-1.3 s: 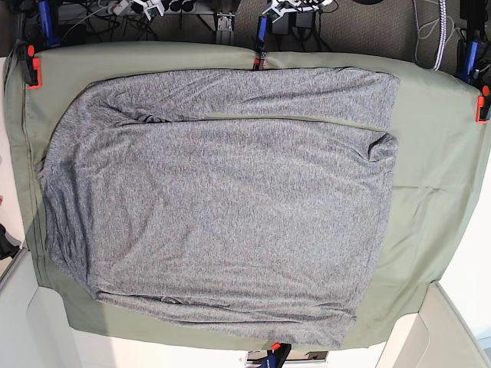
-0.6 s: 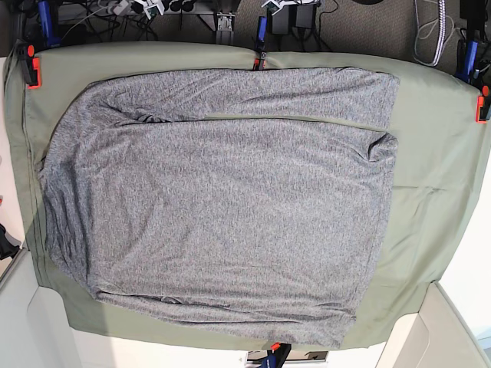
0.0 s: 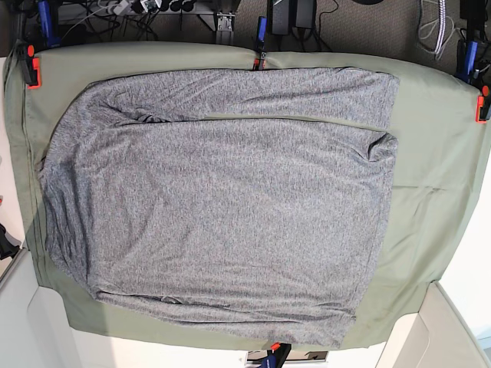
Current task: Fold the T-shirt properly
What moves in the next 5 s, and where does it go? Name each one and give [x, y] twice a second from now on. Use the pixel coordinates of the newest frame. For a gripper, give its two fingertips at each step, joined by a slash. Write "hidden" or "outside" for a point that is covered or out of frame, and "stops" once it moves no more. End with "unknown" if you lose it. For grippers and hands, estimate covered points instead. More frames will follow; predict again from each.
grey long-sleeved T-shirt: [226, 199] [226, 199] [226, 199] [226, 199] [226, 199] [226, 199] [225, 199] [224, 199] [224, 203] [224, 216] [224, 228]
robot's left gripper: outside outside [352, 3]/outside [420, 61]/[401, 50] [430, 100]/[406, 90] [394, 102]/[373, 94] [375, 93]/[356, 84] [363, 81]/[357, 78] [383, 89]/[381, 88] [403, 147]/[401, 146] [394, 169]/[386, 166]
robot's right gripper: outside outside [99, 26]/[94, 28] [72, 106]/[52, 108] [71, 107]/[51, 106] [73, 105]/[53, 104] [85, 106]/[65, 103] [83, 104]/[73, 103] [76, 106]/[76, 106] [56, 159]/[56, 159] [67, 172]/[67, 171]

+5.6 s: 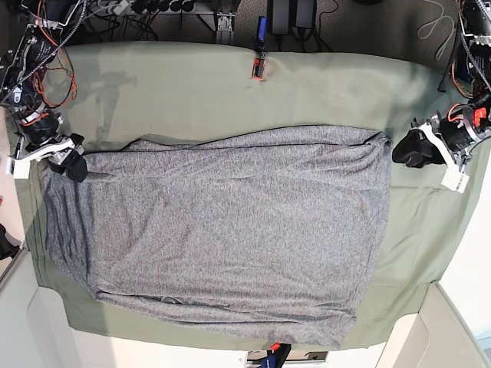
grey long-sleeved T-shirt: [223, 228] [223, 228] [222, 230] [220, 232] [219, 236] [219, 246] [219, 251] stops
robot's left gripper: [405, 160]/[391, 155] [384, 133]/[369, 129] [386, 145]/[368, 139] [374, 141]/[372, 141] [408, 170]/[407, 170] [388, 219]/[387, 219] [392, 229]/[383, 227] [411, 226]/[400, 228] [397, 173]/[385, 173] [385, 186]/[372, 188] [370, 209]/[360, 212]
robot's right gripper: [75, 180]/[61, 173] [49, 160]/[35, 152] [64, 170]/[49, 162] [63, 164]/[62, 163] [43, 189]/[42, 188] [54, 213]/[53, 212] [56, 214]/[55, 214] [52, 214]/[38, 204] [54, 185]/[42, 172] [63, 201]/[51, 188] [68, 210]/[57, 196]

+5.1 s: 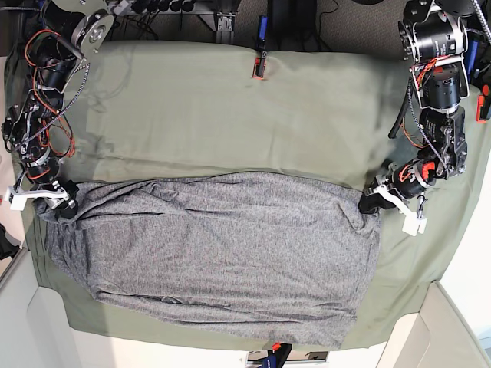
grey long-sleeved T-shirt: [217, 251] [224, 248] [232, 228] [239, 188] [236, 181] stops
robot's left gripper: [362, 207]/[360, 208] [396, 228]/[395, 228] [422, 194]/[420, 194] [440, 134]/[438, 134] [429, 126]/[423, 124] [456, 144]/[441, 140] [424, 206]/[409, 200] [423, 247]/[404, 246] [396, 234]/[376, 236] [381, 237]/[366, 237] [381, 237]/[366, 237]
robot's right gripper: [71, 213]/[60, 200] [70, 204]/[69, 203] [61, 162]/[60, 161] [61, 112]/[60, 111] [59, 113]/[53, 112] [42, 123]/[28, 119] [32, 199]/[18, 195] [82, 201]/[68, 198] [81, 200]/[67, 197] [84, 200]/[70, 198] [79, 213]/[65, 211]

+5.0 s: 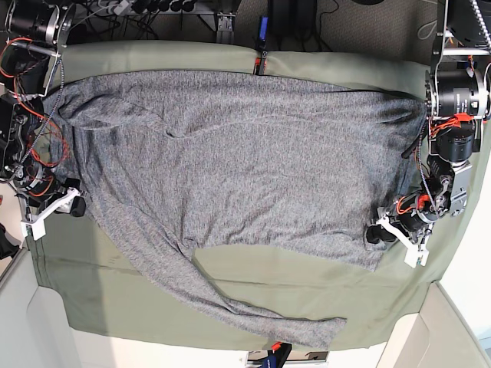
grey long-sleeved T-shirt: [235, 178] [235, 178] [236, 178] [236, 178] [230, 165] [223, 153] stops
robot's left gripper: [381, 237]/[366, 237] [380, 235]/[366, 236] [373, 245]/[370, 245] [391, 248]/[390, 248] [397, 210]/[396, 209] [403, 186]/[402, 185] [405, 175]/[396, 168] stops
robot's right gripper: [79, 213]/[65, 211] [87, 206]/[72, 203] [100, 207]/[98, 206] [89, 218]/[88, 218] [90, 187]/[88, 187] [75, 162]/[73, 162] [84, 175]/[68, 177] [113, 253]/[97, 251] [145, 236]/[126, 235] [177, 233]/[158, 234] [164, 232]/[163, 232]

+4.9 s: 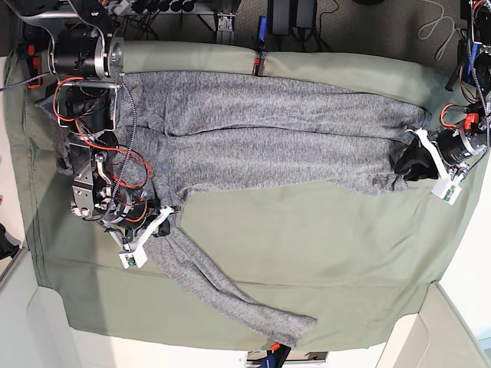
grey long-sleeved T-shirt: [224, 152] [227, 149] [227, 146] [227, 146] [227, 146] [230, 143] [234, 141] stops
robot's left gripper: [403, 176]/[394, 169] [402, 177]/[393, 171] [404, 186]/[388, 175] [403, 197]/[386, 185] [402, 197]/[386, 185] [402, 198]/[386, 186] [402, 203]/[385, 192] [357, 232]/[339, 223] [292, 246]/[274, 241] [283, 244]/[265, 238] [301, 240]/[283, 234]
robot's right gripper: [162, 232]/[161, 232] [171, 215]/[170, 216] [171, 161]/[170, 162] [180, 223]/[153, 229] [218, 228]/[193, 234] [263, 231]/[262, 231] [303, 188]/[279, 205] [203, 226]/[175, 233] [119, 180]/[95, 179] stops

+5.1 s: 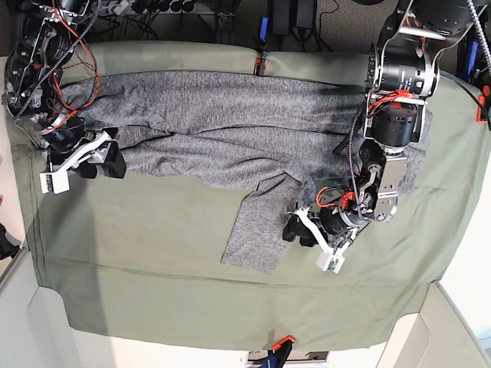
grey long-sleeved T-shirt: [235, 140] [235, 140] [236, 137] [234, 133] [234, 131] [234, 131] [234, 131] [234, 131] [233, 131] [233, 132] [226, 133]
robot's left gripper: [304, 238]/[286, 233] [272, 235]/[254, 229] [291, 249]/[290, 248] [333, 202]/[332, 201] [378, 158]/[367, 152] [410, 167]/[389, 161] [439, 162]/[419, 165] [420, 150]/[410, 159] [386, 151]/[373, 153] [374, 154]/[372, 154] [374, 176]/[371, 174]

